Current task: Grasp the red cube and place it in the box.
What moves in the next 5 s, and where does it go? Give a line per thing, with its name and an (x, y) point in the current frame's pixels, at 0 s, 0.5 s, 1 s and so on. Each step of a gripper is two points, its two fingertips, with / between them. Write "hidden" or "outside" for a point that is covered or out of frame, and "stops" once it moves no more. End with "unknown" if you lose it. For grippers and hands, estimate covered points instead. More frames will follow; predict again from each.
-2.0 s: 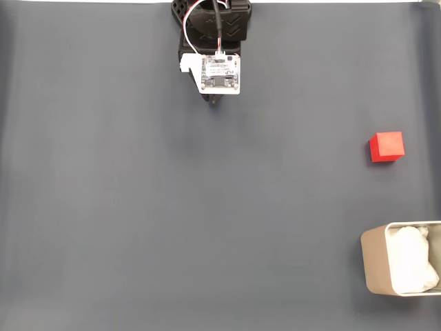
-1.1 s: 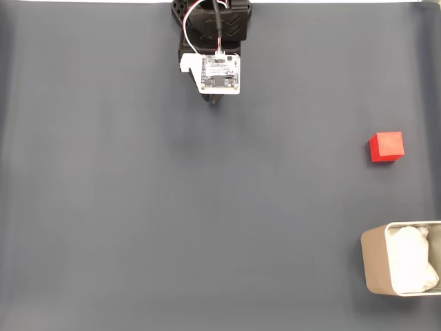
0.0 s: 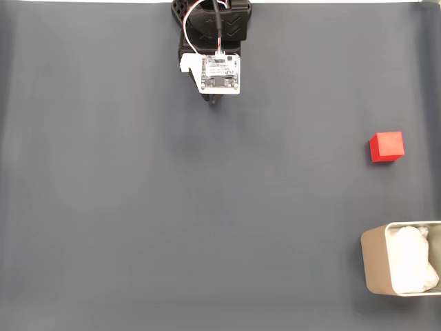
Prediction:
gripper: (226, 85)/(226, 85) (226, 86)/(226, 86) (233, 117)/(233, 117) (242, 134)/(242, 134) (243, 150)/(243, 150) (282, 152)/(282, 152) (333, 135)/(333, 135) (359, 114)/(362, 115) (371, 114)/(388, 121) (375, 125)/(412, 140) (376, 138)/(421, 158)

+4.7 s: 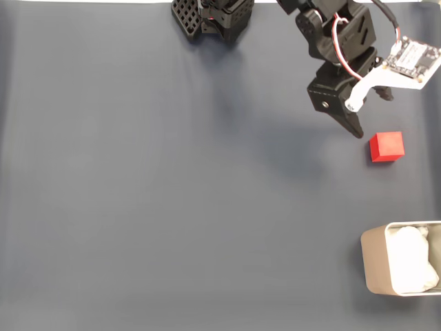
red cube: (387, 147) (387, 147) (387, 147) (387, 147) (386, 145) (384, 142) (383, 139) (382, 138) (382, 139) (384, 142) (387, 146)
gripper: (377, 130)/(419, 147) (381, 144)/(427, 165) (393, 155)/(438, 179) (395, 155)/outside (397, 153)/outside (399, 152)/outside (389, 142)/(432, 164) (392, 143)/(418, 155) (392, 143)/(409, 151) stops

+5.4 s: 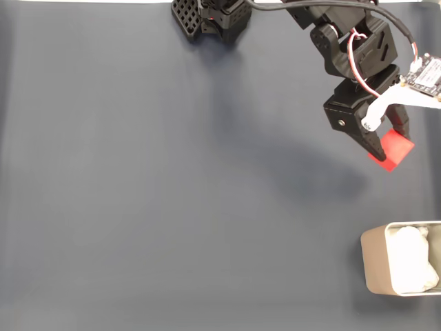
red cube: (390, 150) (408, 190) (427, 231) (423, 242) (419, 252) (410, 253) (401, 255) stops
gripper: (402, 155)/(417, 162) (424, 196)/(440, 206) (440, 237)/outside (438, 249)/outside (429, 255)/outside (432, 258)/outside (431, 257)/outside (430, 252)/outside (430, 252)/outside (412, 266)/(413, 267) (277, 229)/(277, 229)

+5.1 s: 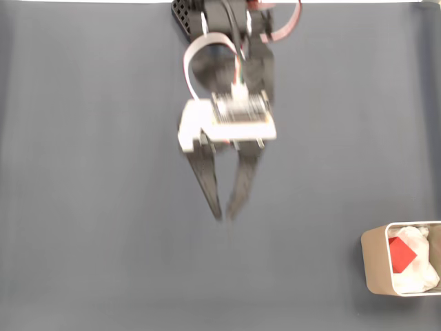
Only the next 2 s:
gripper: (263, 203)/(263, 203) (239, 125)/(239, 125) (229, 96)/(229, 96) (228, 86)/(228, 86) (228, 86)/(228, 86)

